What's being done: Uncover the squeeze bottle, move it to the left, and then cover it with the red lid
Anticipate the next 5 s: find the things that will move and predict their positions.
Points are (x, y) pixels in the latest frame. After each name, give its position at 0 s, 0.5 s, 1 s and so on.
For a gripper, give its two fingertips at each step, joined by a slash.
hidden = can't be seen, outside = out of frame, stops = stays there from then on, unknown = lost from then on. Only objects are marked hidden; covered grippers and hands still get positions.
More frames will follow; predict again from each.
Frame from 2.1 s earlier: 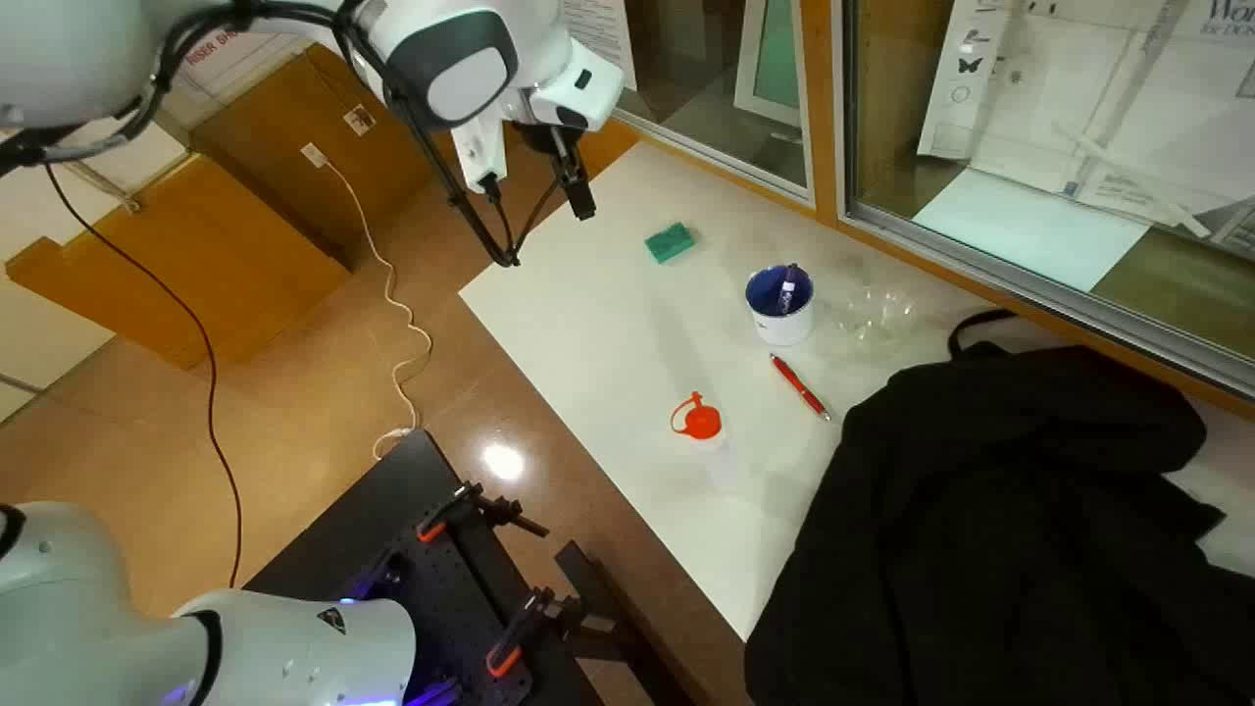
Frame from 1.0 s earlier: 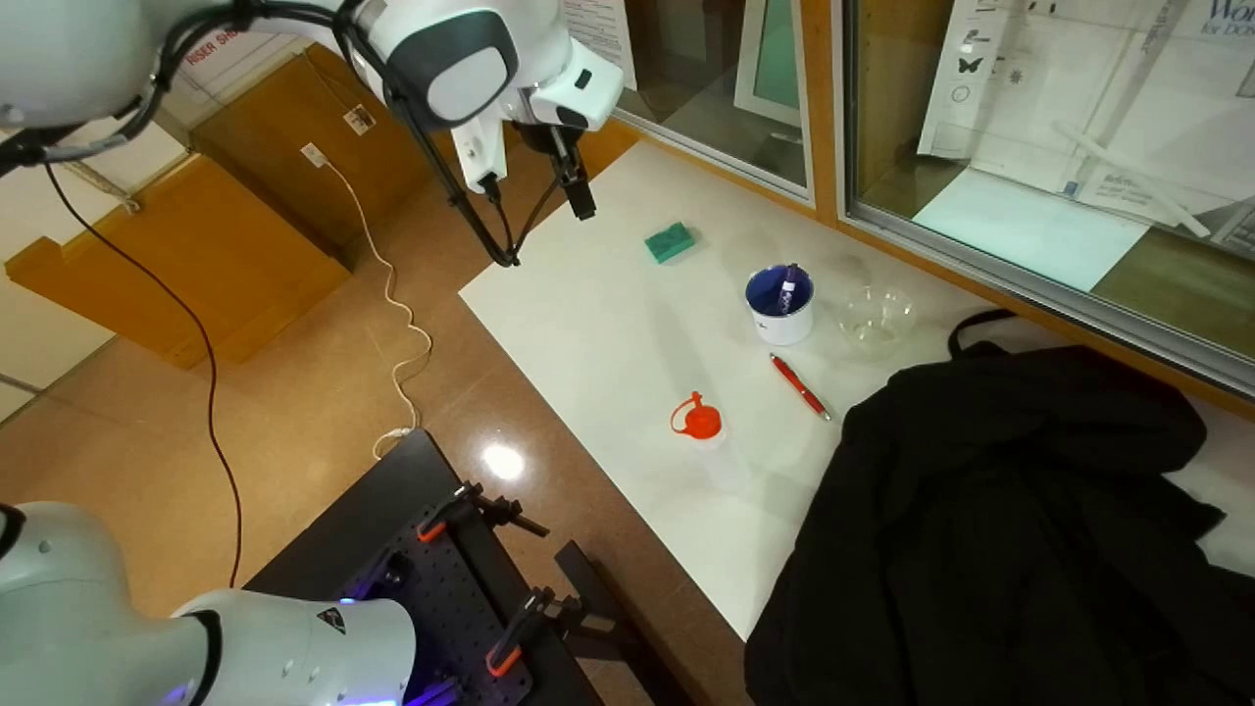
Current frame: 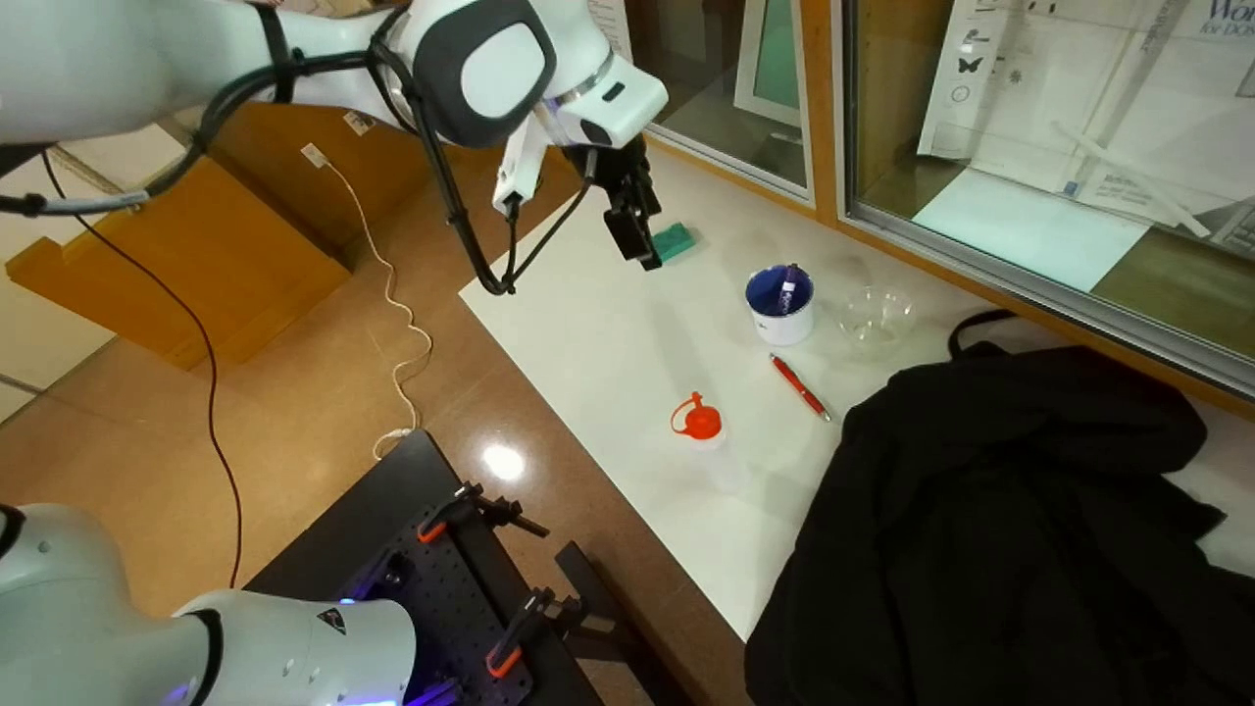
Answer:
red bottle lid: (698, 418) (698, 418) (698, 418) (698, 418) (698, 418) (698, 418) (698, 416) (698, 414) (698, 408) (685, 369) (644, 306)
gripper: (657, 264)/(656, 214) (645, 345)/(669, 300) (629, 380)/(661, 336) (663, 395)/(691, 347) (680, 415)/(700, 361) (672, 424)/(688, 374) (682, 417)/(688, 398) (685, 409)/(686, 406) (682, 400)/(683, 397) (672, 365)/(673, 362) (625, 295)/(625, 293)

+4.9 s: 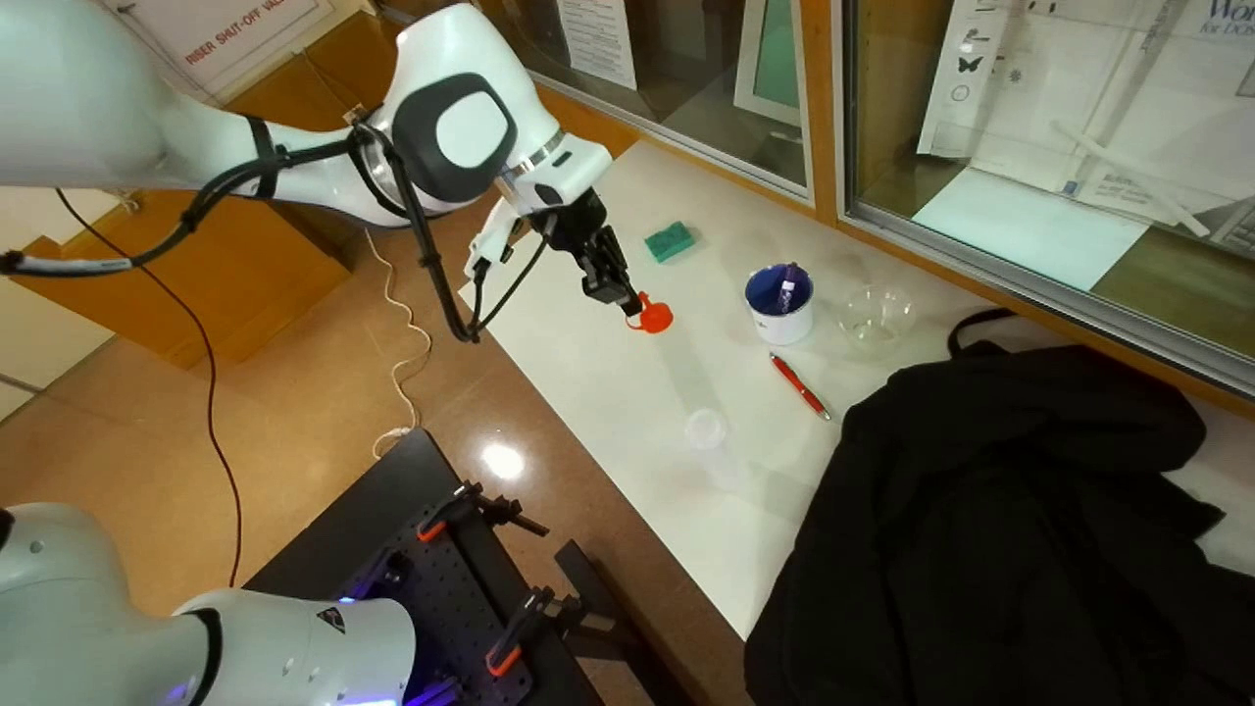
red bottle lid: (651, 314) (625, 284) (624, 302) (602, 344) (594, 353) (594, 353) (594, 353) (594, 353) hidden hidden hidden
gripper: (637, 310)/(637, 308) (610, 279)/(609, 277) (612, 298)/(611, 296) (592, 343)/(591, 341) (587, 346)/(578, 328) (609, 338)/(600, 303) (632, 376)/(645, 334) (643, 410)/(663, 356) (660, 431)/(679, 367) (660, 446)/(680, 380) (669, 461)/(690, 395)

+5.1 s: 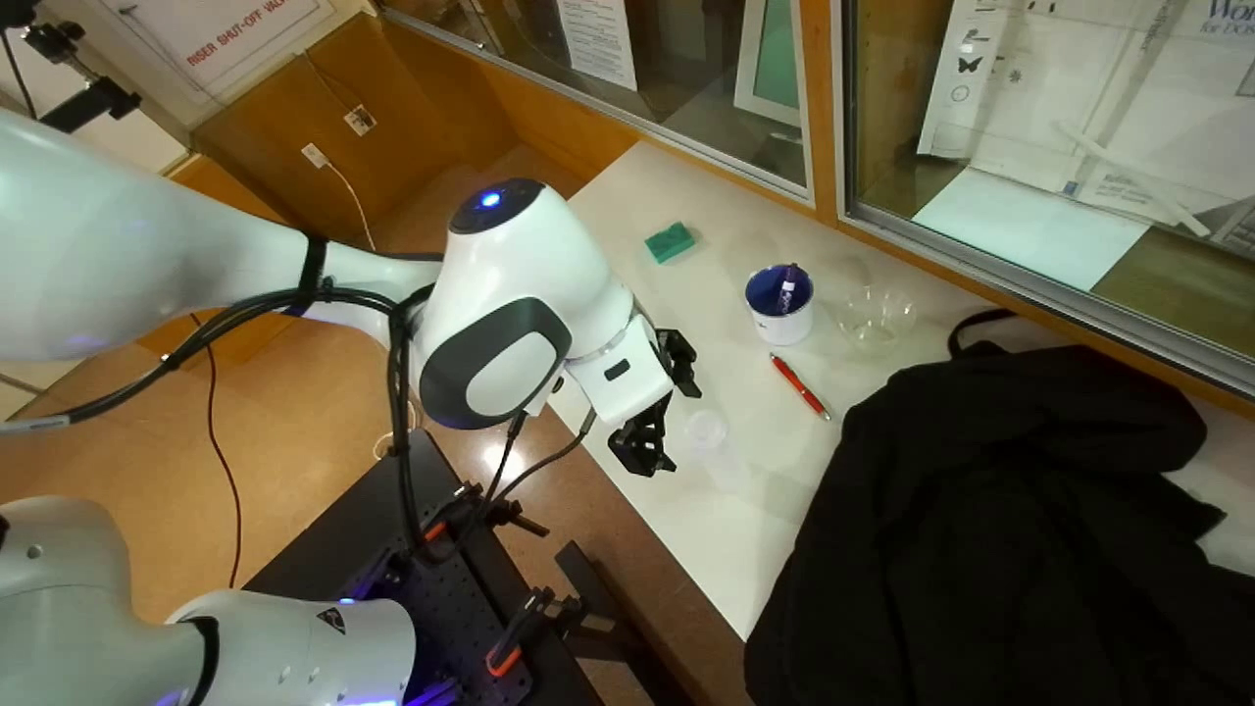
translucent squeeze bottle: (718, 451) (718, 451) (719, 456) (706, 433) (687, 400) (658, 321) (627, 235) (620, 228) (623, 238) (626, 248) (628, 250)
gripper: (671, 463)/(693, 396) (685, 467)/(706, 401) (693, 475)/(711, 415) (701, 462)/(711, 426) (681, 415)/(686, 382) (640, 292)/(634, 268) (622, 219)/(609, 206) (614, 208)/(598, 203) (615, 222)/(599, 219) (620, 232)/(605, 227) (624, 231)/(597, 224)

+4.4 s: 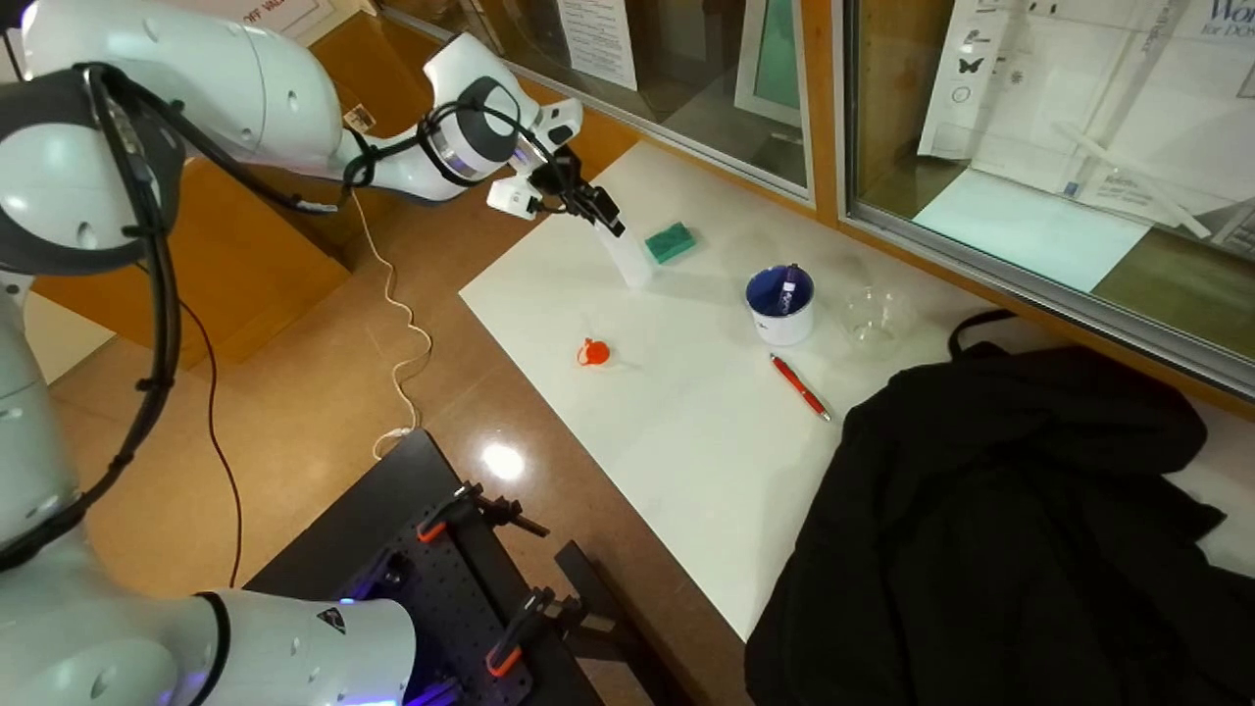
gripper: (620, 231)/(605, 226) (623, 232)/(599, 225) (624, 226)/(596, 217) (616, 205)/(586, 196) (579, 203)/(548, 188) (557, 252)/(527, 232) (569, 299)/(541, 275) (579, 338)/(554, 311) (595, 356)/(571, 328) (594, 362)/(582, 346) (591, 353)/(590, 352)

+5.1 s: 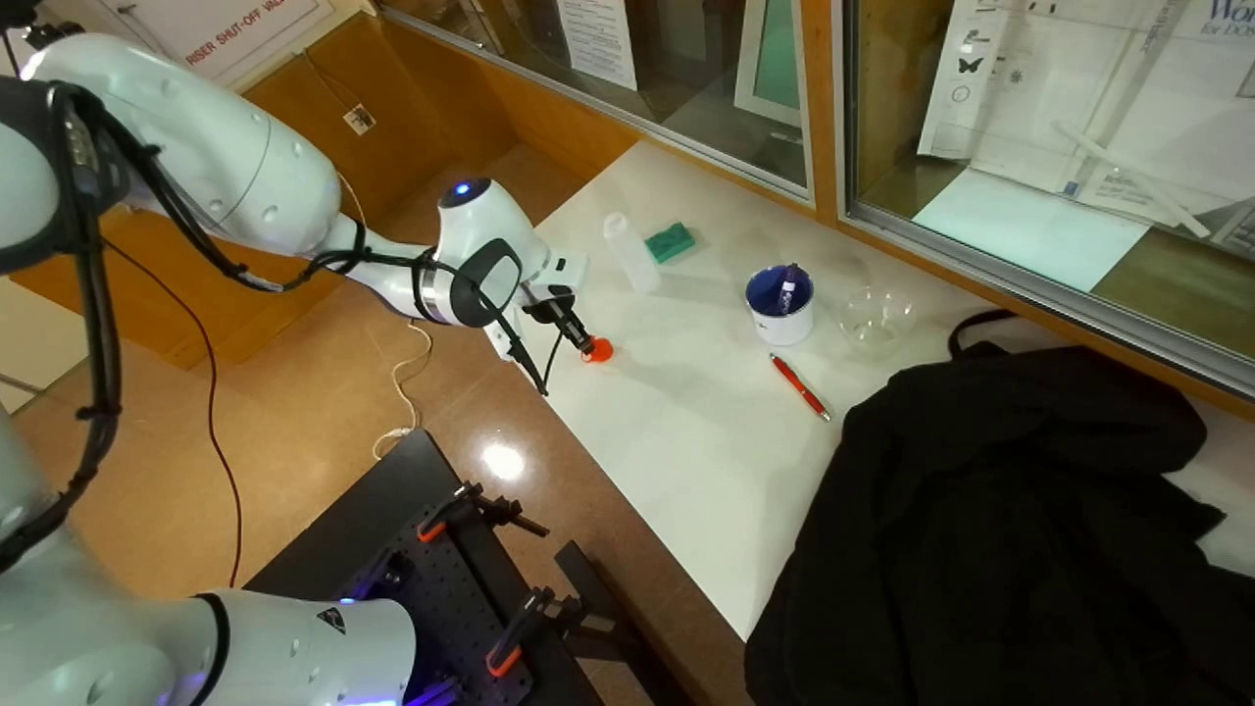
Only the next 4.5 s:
red bottle lid: (596, 349) (595, 306) (594, 262) (599, 235) (607, 219) stops
gripper: (590, 348)/(589, 347) (583, 292)/(581, 290) (586, 258)/(584, 257) (593, 227)/(591, 226) (607, 211)/(605, 210) (604, 208)/(602, 207) (601, 213)/(599, 212) (600, 213)/(598, 212) (611, 212)/(590, 201) (614, 191)/(578, 174)

